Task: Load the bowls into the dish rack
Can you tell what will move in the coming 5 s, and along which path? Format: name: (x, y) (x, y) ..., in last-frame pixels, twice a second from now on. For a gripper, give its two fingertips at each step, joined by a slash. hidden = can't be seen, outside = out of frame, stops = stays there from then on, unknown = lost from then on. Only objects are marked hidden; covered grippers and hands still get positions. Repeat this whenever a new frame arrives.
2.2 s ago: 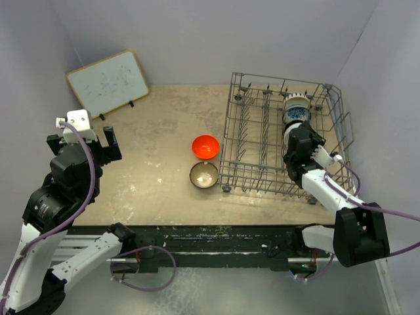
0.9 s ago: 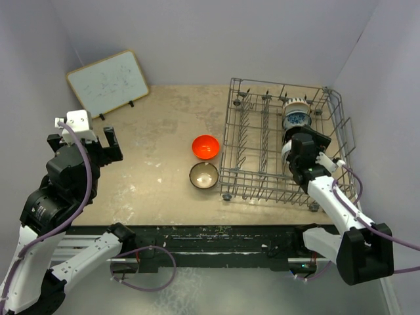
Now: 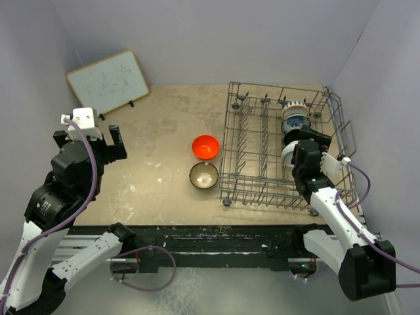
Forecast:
robot's left gripper: (85, 138)/(118, 135) (88, 136)/(121, 133) (92, 137)/(124, 135) (93, 138)/(125, 136) (92, 138)/(124, 136) (93, 136)/(125, 135) (94, 136)/(126, 135) (77, 141)/(111, 136) (67, 145)/(101, 138) stops
robot's right gripper: (304, 125)/(299, 145) (305, 118)/(298, 140) (298, 137)/(293, 159) (299, 137)/(296, 160) (304, 120)/(303, 143) (294, 81)/(308, 99) (266, 87)/(287, 96) (220, 89)/(244, 90) (236, 104)/(261, 108) (238, 108)/(260, 109) (192, 117)/(213, 112)

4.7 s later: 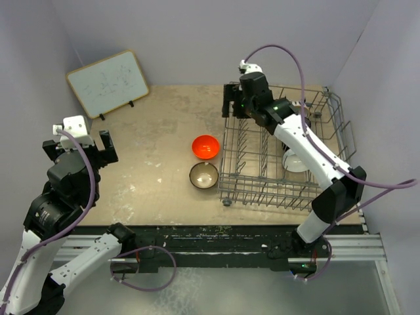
orange bowl: (205, 147) (205, 147) (205, 147) (205, 147) (205, 147) (206, 147) (207, 147) (207, 146) (199, 121) (218, 107) (288, 141)
robot's left gripper: (71, 144)/(105, 138) (55, 152)/(90, 142) (25, 167)/(60, 150) (32, 163)/(67, 148) (36, 161)/(72, 146) (40, 159)/(75, 146) (40, 159)/(75, 146) (41, 160)/(76, 146) (40, 160)/(75, 145) (41, 156)/(75, 143) (55, 147)/(90, 136)
robot's right gripper: (223, 109)/(244, 108) (176, 125)/(195, 118) (170, 156)/(185, 148) (183, 155)/(196, 149) (188, 154)/(198, 150) (192, 151)/(197, 148) (195, 150)/(196, 149) (197, 150)/(197, 150) (180, 130)/(180, 130) (208, 110)/(208, 110) (282, 132)/(282, 132)

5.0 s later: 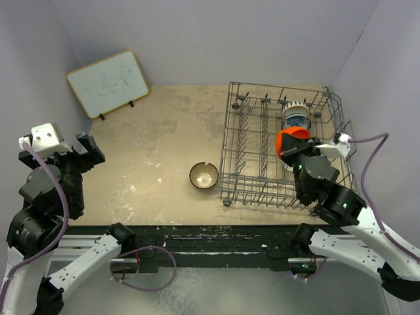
orange bowl: (293, 143) (296, 155) (299, 158) (303, 156) (302, 154) (299, 153) (297, 155) (299, 157) hidden hidden hidden
robot's left gripper: (56, 146)/(91, 136) (69, 142)/(103, 134) (76, 141)/(109, 134) (78, 139)/(111, 133) (79, 139)/(112, 133) (80, 140)/(113, 134) (79, 140)/(112, 135) (83, 140)/(115, 136) stops
robot's right gripper: (284, 133)/(284, 133) (291, 149)/(291, 149) (291, 142)/(291, 142) (299, 145)/(299, 146) (295, 139)/(295, 139) (297, 141)/(297, 141) (298, 144)/(298, 144) (299, 147)/(299, 147) (304, 149)/(304, 149) (296, 157)/(296, 157) (298, 163)/(298, 164)

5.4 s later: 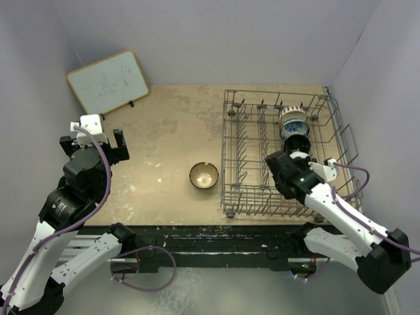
orange bowl: hidden hidden (292, 131) (293, 132) (296, 134) (293, 136) (289, 133) (287, 111) (280, 84) (252, 76) (252, 81)
wire dish rack: (290, 155) (288, 146) (286, 137) stops
plain white bowl: (299, 164) hidden hidden hidden (296, 147) (296, 147) hidden hidden (295, 146) stops
robot's right gripper: (299, 159)/(299, 159) (292, 140)/(292, 140) (290, 122)/(290, 122) (293, 122)/(293, 122) (300, 123)/(300, 123) (295, 124)/(295, 124) (298, 125)/(298, 125) (293, 96)/(293, 96) (286, 68)/(286, 68) (256, 64)/(256, 64) (253, 71)/(253, 71)

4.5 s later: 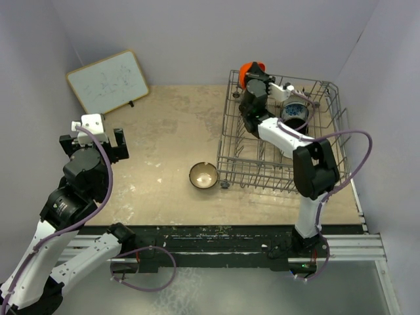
orange bowl: (252, 75) (252, 81) (256, 86) (259, 90) (260, 88) (266, 85) (296, 101) (302, 125) (297, 139) (279, 102) (216, 108)
robot's left gripper: (84, 138)/(117, 134) (82, 139)/(115, 135) (83, 139)/(116, 135) (83, 139)/(116, 135) (84, 139)/(117, 135) (84, 139)/(117, 135) (85, 138)/(118, 134) (84, 138)/(118, 135) (83, 138)/(117, 135) (82, 138)/(115, 134) (51, 132)/(88, 123)
robot's right gripper: (256, 63)/(256, 64) (253, 71)/(253, 71) (260, 76)/(260, 76) (260, 81)/(260, 81) (260, 81)/(260, 81) (270, 70)/(270, 70) (297, 81)/(297, 81) (294, 118)/(294, 118) (292, 131)/(292, 131) (283, 102)/(283, 102) (185, 91)/(186, 91)

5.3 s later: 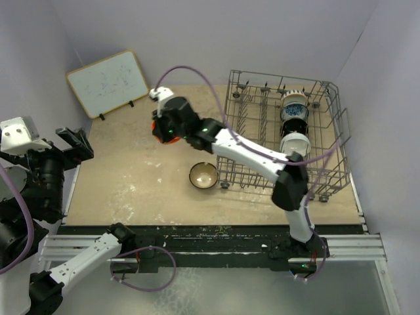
orange bowl: (167, 129) (168, 158) (175, 161) (177, 162) (177, 162) (177, 162) (176, 162) (174, 163) (173, 161) (195, 123) (251, 101)
robot's left gripper: (46, 137)/(82, 127) (46, 142)/(82, 132) (50, 142)/(85, 132) (53, 142)/(88, 133) (54, 142)/(89, 133) (55, 142)/(90, 133) (56, 143)/(91, 134) (55, 145)/(90, 135) (53, 146)/(88, 136) stops
robot's right gripper: (153, 132)/(153, 132) (158, 161)/(158, 161) (163, 163)/(165, 161) (158, 163)/(167, 155) (166, 159)/(176, 152) (184, 154)/(192, 149) (185, 158)/(190, 154) (183, 158)/(187, 155) (184, 153)/(184, 153) (185, 106)/(185, 106) (287, 91)/(287, 91)

